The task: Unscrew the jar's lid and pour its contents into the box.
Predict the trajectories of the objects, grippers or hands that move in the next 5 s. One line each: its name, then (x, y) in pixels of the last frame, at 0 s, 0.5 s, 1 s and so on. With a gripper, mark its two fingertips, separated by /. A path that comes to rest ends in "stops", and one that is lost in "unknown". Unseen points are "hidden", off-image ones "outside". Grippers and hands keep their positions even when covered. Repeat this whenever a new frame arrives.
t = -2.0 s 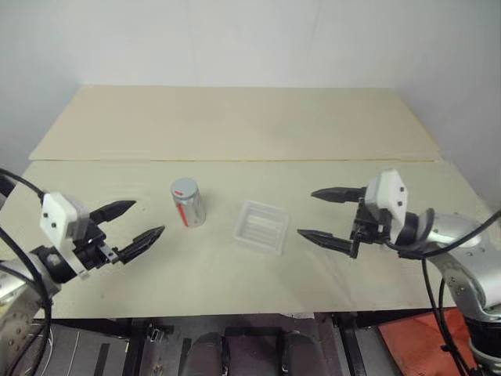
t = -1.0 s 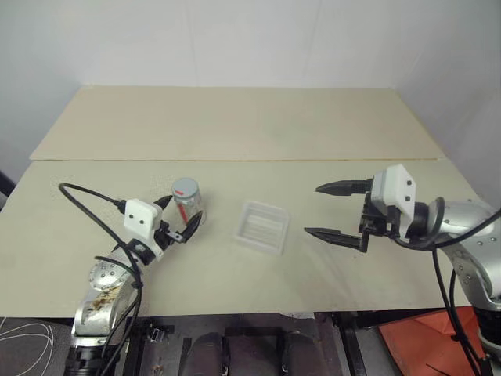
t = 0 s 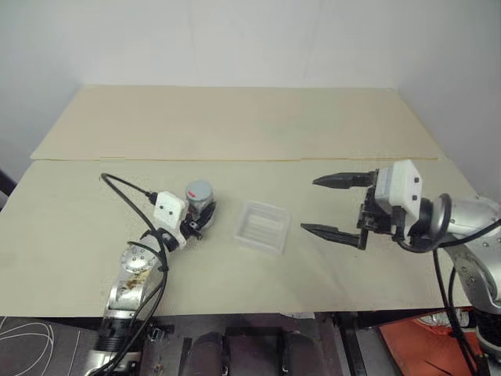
silver can-shaped jar: (202, 208) (236, 190) (247, 195) (243, 197) (236, 199) (231, 194) (235, 192) (234, 192) (233, 191) (234, 189) (237, 188)
grey lid with red mark: (199, 192) (233, 168) (245, 173) (242, 175) (234, 176) (229, 172) (234, 170) (232, 170) (231, 169) (232, 167) (236, 166)
left gripper: (193, 195)/(216, 202) (249, 181)/(254, 200) (261, 185)/(264, 205) (259, 187)/(261, 208) (255, 188)/(253, 212) (249, 184)/(250, 205) (251, 183)/(254, 203) (250, 182)/(253, 202) (249, 181)/(251, 202) (250, 180)/(253, 200) (253, 179)/(256, 199)
right gripper: (312, 182)/(300, 225) (252, 146)/(236, 187) (239, 152)/(225, 184) (239, 159)/(232, 190) (246, 160)/(248, 201) (248, 150)/(240, 193) (226, 143)/(207, 181) (234, 144)/(215, 179) (262, 140)/(244, 175) (260, 138)/(243, 176) (233, 141)/(213, 175)

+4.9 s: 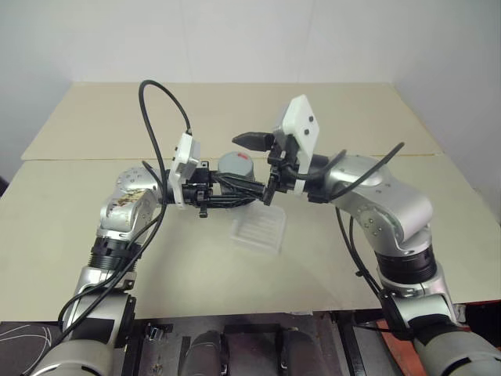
silver can-shaped jar: (237, 188) (237, 188) (234, 188) (232, 187) (233, 189) (236, 190) (233, 189) (228, 187) (223, 185) (227, 160) (250, 161)
grey lid with red mark: (236, 166) (236, 165) (232, 165) (229, 165) (231, 166) (233, 168) (246, 174) (277, 190) (308, 207) (322, 214) (323, 215)
left gripper: (253, 179)/(256, 199) (252, 179)/(255, 198) (250, 179)/(253, 198) (248, 179)/(250, 198) (250, 180)/(252, 199) (251, 181)/(254, 201) (249, 180)/(252, 199) (242, 178)/(247, 196) (235, 176)/(242, 193) (239, 158)/(240, 151) (263, 167)/(266, 154)
right gripper: (232, 140)/(211, 175) (239, 143)/(219, 178) (259, 134)/(238, 166) (279, 126)/(256, 154) (264, 136)/(242, 166) (243, 146)/(224, 178) (244, 161)/(229, 185) (278, 179)/(261, 197) (313, 198)/(293, 208) (315, 196)/(296, 214) (305, 188)/(289, 214)

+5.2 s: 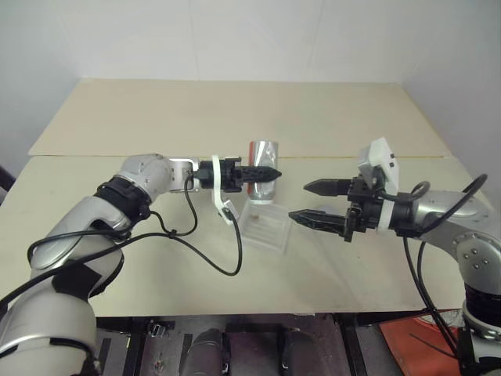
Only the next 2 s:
silver can-shaped jar: (263, 172) (259, 168) (236, 169) (222, 181) (208, 193)
brown pellet: (256, 217) (265, 235) stops
left gripper: (276, 180)/(282, 174) (273, 175)/(278, 167) (240, 171)/(247, 168) (213, 183)/(227, 192) (186, 194)/(207, 216)
right gripper: (303, 187)/(288, 214) (305, 187)/(290, 213) (309, 187)/(293, 213) (312, 186)/(295, 212) (315, 185)/(298, 211)

